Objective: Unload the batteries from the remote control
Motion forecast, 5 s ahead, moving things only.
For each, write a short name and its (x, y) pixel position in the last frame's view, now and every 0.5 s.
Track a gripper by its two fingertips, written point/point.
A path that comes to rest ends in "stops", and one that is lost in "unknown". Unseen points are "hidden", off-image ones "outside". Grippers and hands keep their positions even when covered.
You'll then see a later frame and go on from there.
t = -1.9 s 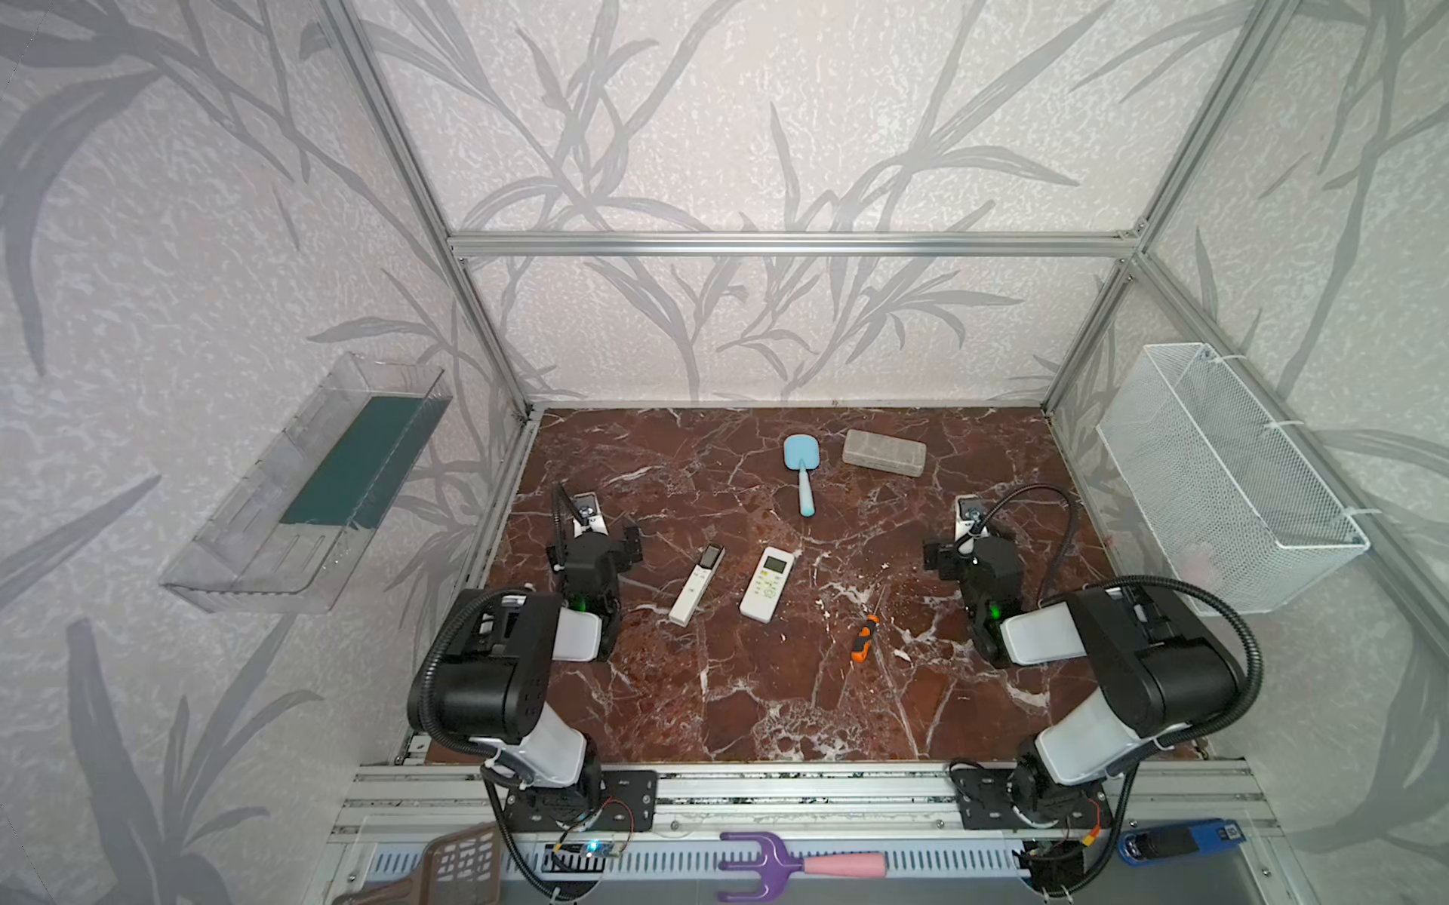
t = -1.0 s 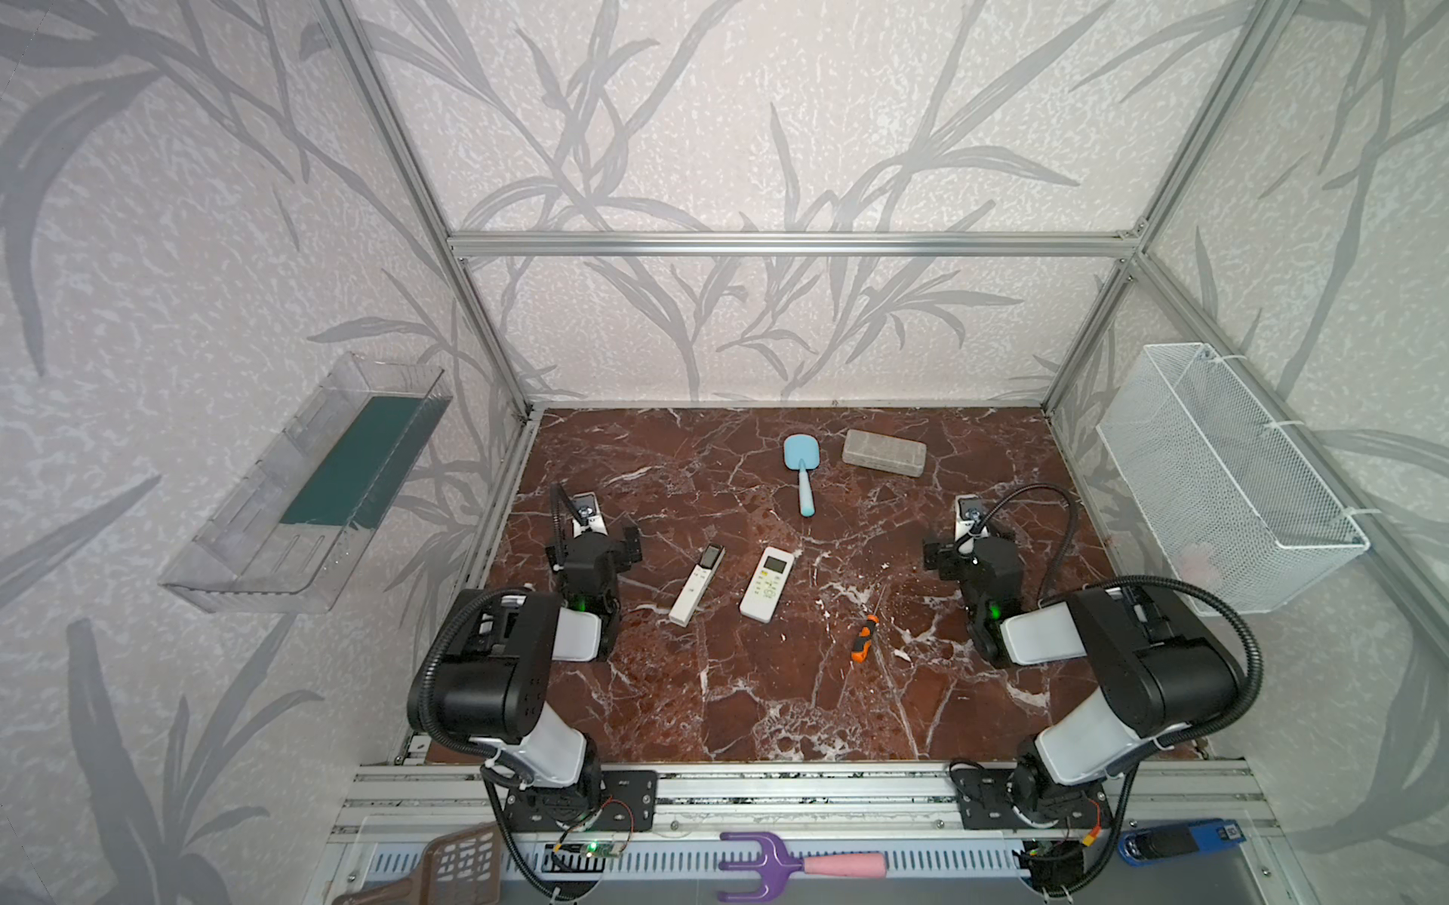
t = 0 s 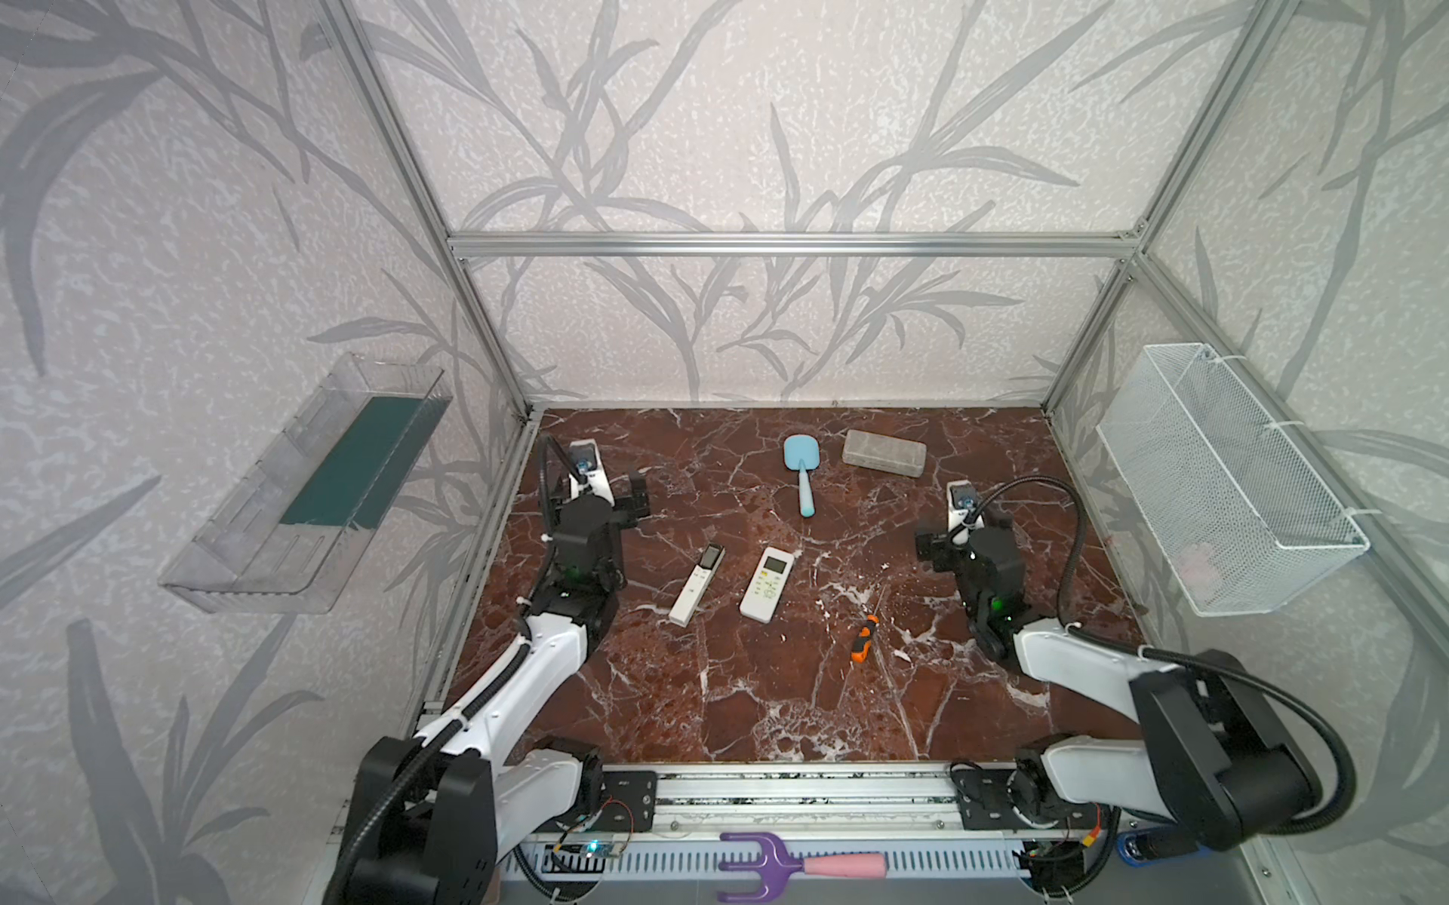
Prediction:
wide white remote control: (768, 581) (768, 581) (768, 582) (776, 583) (779, 584) (781, 580) (791, 573) (791, 569) stops
robot's left gripper: (561, 476)/(623, 466) (664, 511)/(719, 513) (739, 577)/(789, 592) (765, 579)/(792, 588) (768, 576)/(793, 583) (769, 571)/(795, 573) (783, 571)/(808, 569) (781, 568)/(806, 565) (777, 566)/(802, 562) stops
robot's right gripper: (924, 512)/(981, 505) (859, 563)/(914, 552) (826, 585)/(881, 574) (851, 607)/(896, 604) (823, 608)/(864, 607) (797, 606)/(830, 608) (779, 606)/(808, 610) (775, 603)/(794, 605) (775, 600)/(788, 601) (774, 596)/(786, 597) (774, 590)/(782, 591)

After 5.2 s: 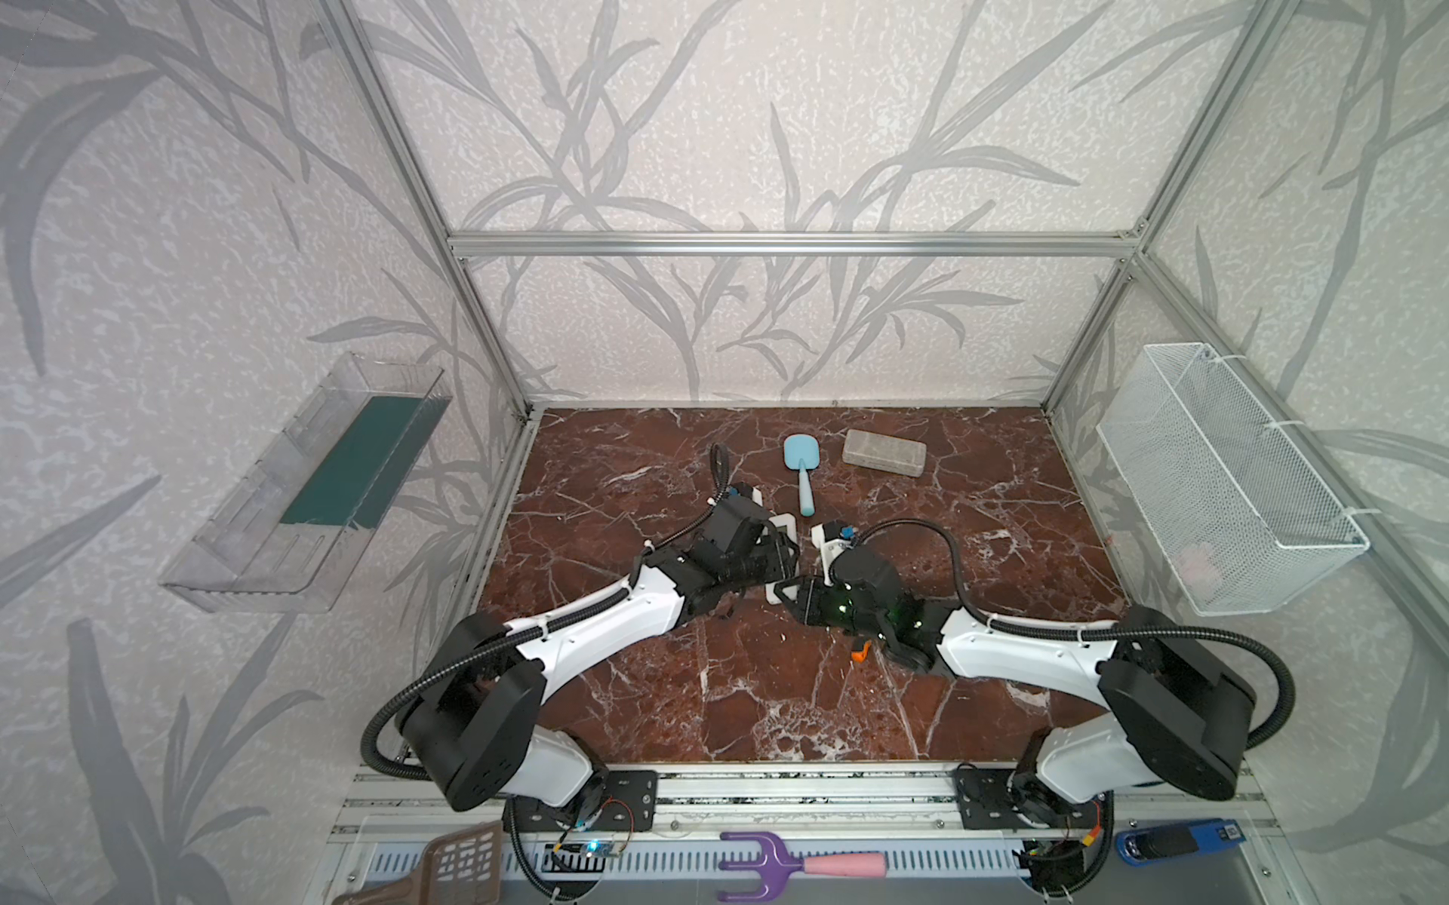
wide white remote control: (786, 557) (788, 555) (758, 566) (734, 590) (735, 580) (726, 562) (751, 541) (759, 534) stops
white battery cover: hidden hidden (777, 581) (754, 599) (755, 590) (747, 576) (771, 555) (781, 545) (783, 547) stops
robot's left gripper: (769, 557)/(797, 552) (722, 526)/(773, 511) (722, 550)/(751, 527) (724, 574)/(734, 561) (714, 552)/(718, 546) (715, 534)/(719, 529) (745, 507)/(747, 504) (752, 500)/(754, 497) (756, 503)/(758, 499) stops
robot's right gripper: (775, 588)/(783, 589) (796, 587)/(804, 584) (786, 594)/(793, 587) (758, 598)/(763, 592) (738, 613)/(772, 575) (779, 569)/(823, 550) (782, 561)/(812, 567) (769, 548)/(790, 558) (769, 545)/(781, 554) (780, 553)/(789, 559) (786, 555)/(792, 561)

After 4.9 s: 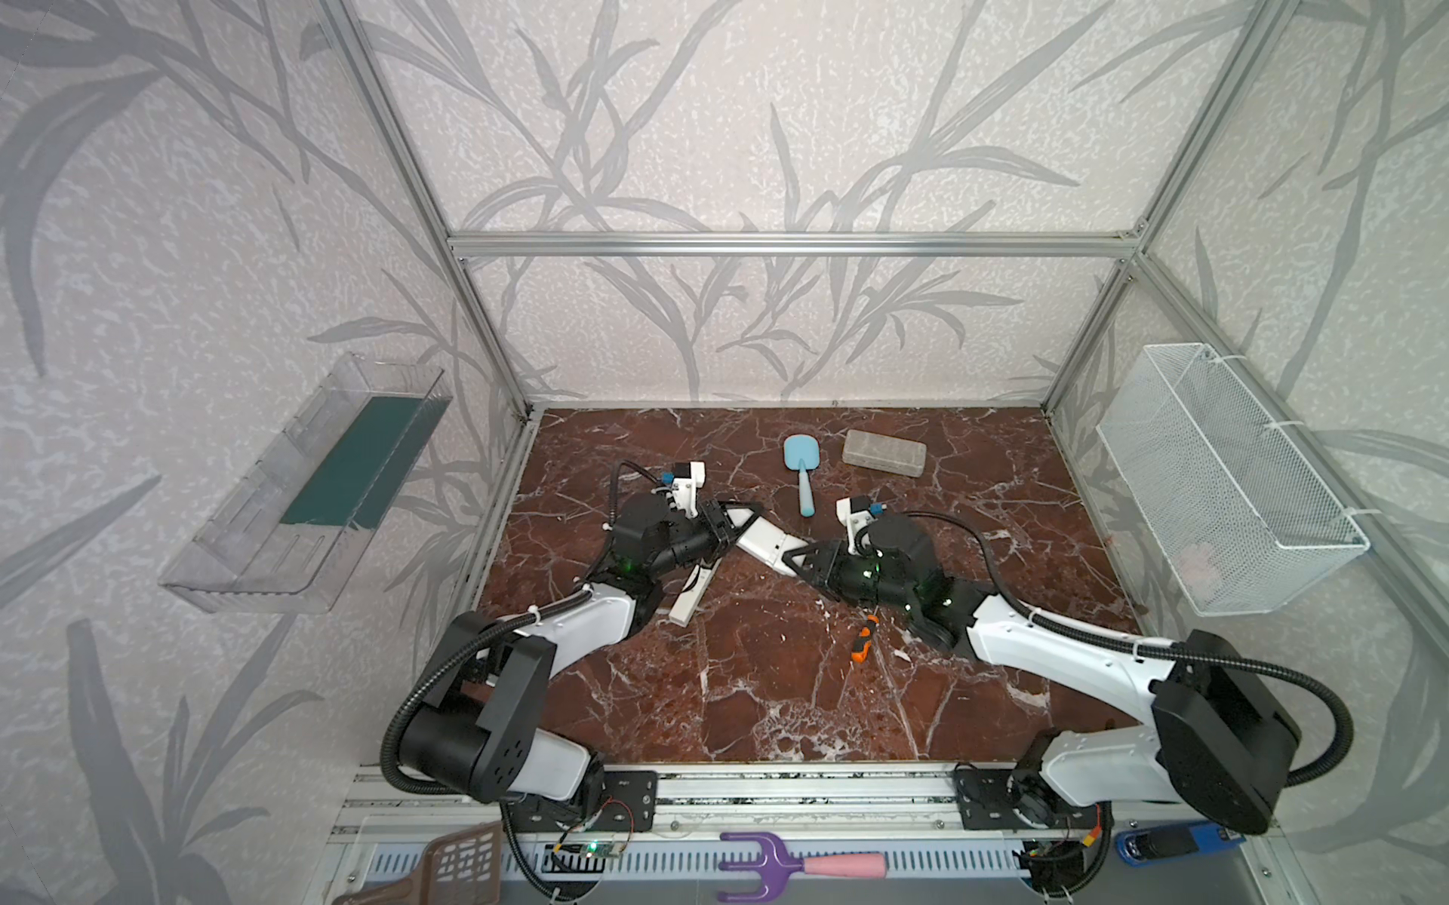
wide white remote control: (768, 541) (764, 544) (761, 547) (761, 548) (761, 548) (761, 548) (766, 548) (795, 569) (798, 582) (787, 586) (776, 588)
white battery cover: (788, 554) (785, 559) (782, 565) (781, 565) (781, 564) (790, 556) (812, 558) (895, 577) (916, 600) stops
robot's left gripper: (761, 511)/(763, 507) (760, 517)/(763, 513) (761, 519)/(764, 516) (761, 519)/(764, 515) (760, 519)/(763, 515) (760, 521)/(763, 517) (764, 521)/(767, 518) (800, 540)/(804, 536) (800, 564)/(805, 561) (791, 560)/(798, 555) (764, 564)/(781, 554)
robot's right gripper: (786, 556)/(792, 561) (784, 560)/(793, 567) (787, 564)/(796, 570) (778, 560)/(794, 572) (784, 558)/(790, 564) (784, 552)/(786, 554) (798, 548)/(799, 549) (901, 549)/(903, 550) (916, 591)/(924, 593) (920, 592)/(950, 600) (887, 623)/(919, 626)

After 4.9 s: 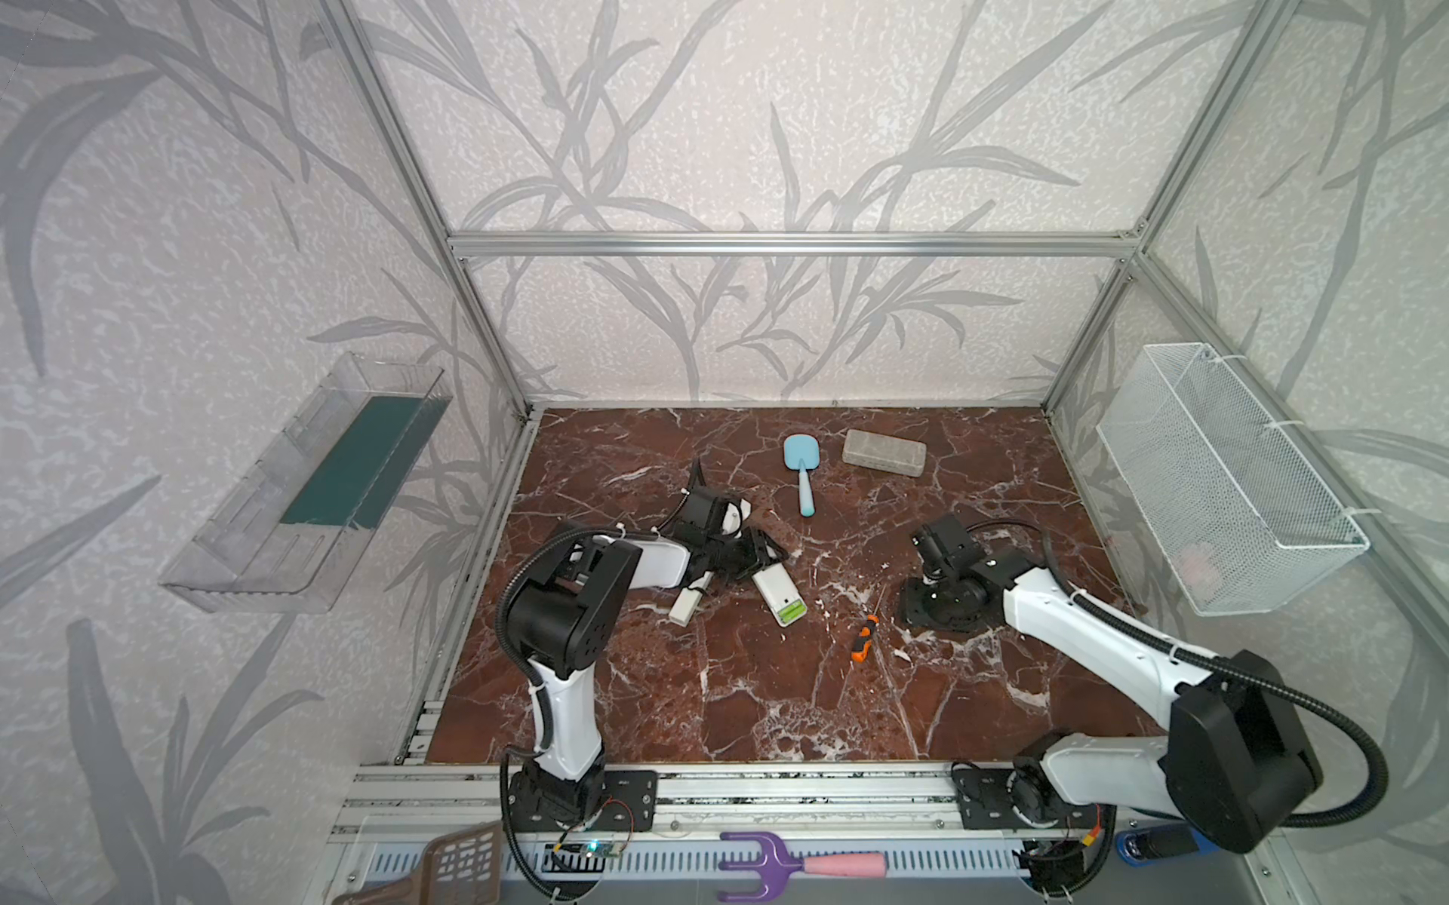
orange and black screwdriver: (865, 636) (865, 636) (865, 636) (865, 636) hidden hidden (811, 600) (794, 611) (788, 617) (784, 612) (812, 570)
robot's left gripper: (770, 564)/(785, 555) (746, 562)/(766, 554) (740, 564)/(763, 562) (840, 616)/(866, 634) (855, 626)/(876, 641) (817, 600)/(827, 606) (807, 603)/(816, 608) (801, 611)/(809, 615) (799, 621)/(806, 624) (795, 621)/(807, 624) (737, 511)/(753, 514)
robot's right gripper: (897, 612)/(929, 617) (876, 635)/(908, 637) (904, 592)/(937, 597) (920, 575)/(956, 575) (925, 570)/(962, 561) (881, 605)/(908, 576) (828, 635)/(831, 593) (809, 612)/(809, 594) (804, 621)/(804, 601) (800, 611)/(801, 601) (808, 571)/(815, 561)

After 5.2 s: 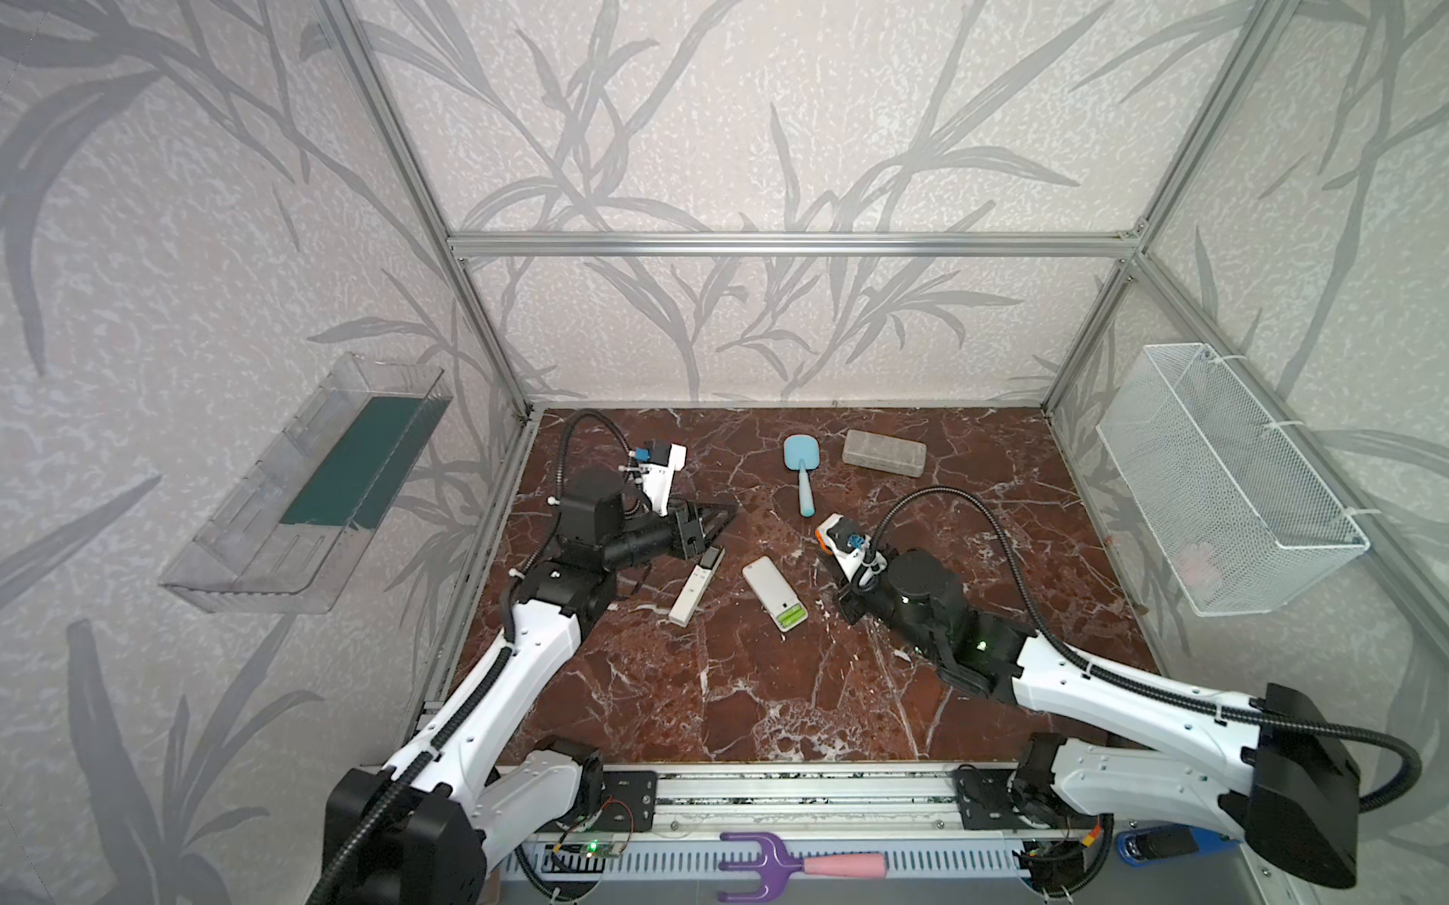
orange and black screwdriver: (826, 550) (824, 518) (822, 520) (823, 524) (824, 527) (822, 535) (822, 538) (826, 548) (811, 563) (805, 575) (804, 577)
robot's left gripper: (721, 508)/(735, 511) (784, 569)/(801, 589) (808, 564)/(821, 580) (823, 568)/(823, 568) (809, 569)/(809, 569) (799, 578)/(799, 579) (797, 582)/(797, 582) (768, 562)/(794, 588) (742, 607)/(769, 607) (758, 630)/(774, 622) (768, 627)/(780, 619)
robot's right gripper: (815, 551)/(823, 543) (802, 528)/(810, 522) (800, 525)/(807, 520) (797, 528)/(820, 515) (827, 526)/(857, 522) (810, 529)/(834, 529) (806, 535)/(817, 536) (811, 543)/(823, 541) (799, 560)/(811, 553) stops

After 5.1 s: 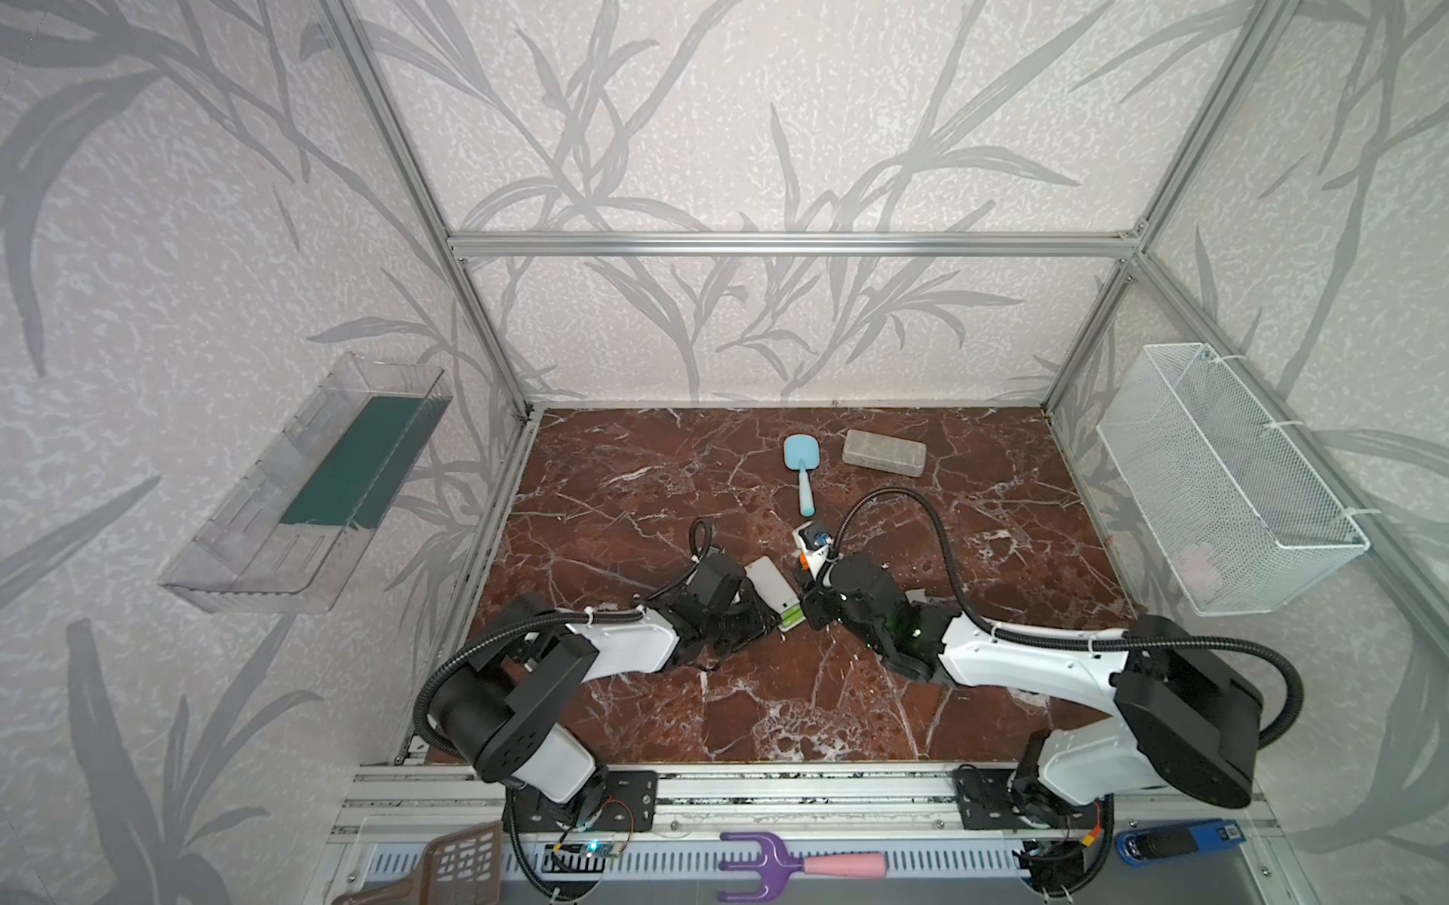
orange and black screwdriver: (804, 577) (806, 577) (811, 573) (824, 565) (826, 564) (798, 573) (796, 575) (819, 564) (830, 563) stops
robot's right gripper: (793, 569)/(805, 561) (795, 573)/(807, 565) (796, 572)/(808, 565) (811, 561)/(823, 559) (813, 559)/(825, 558) (787, 566)/(799, 560) (780, 571)/(792, 564) (806, 558)/(817, 557) (817, 558)/(828, 559) stops

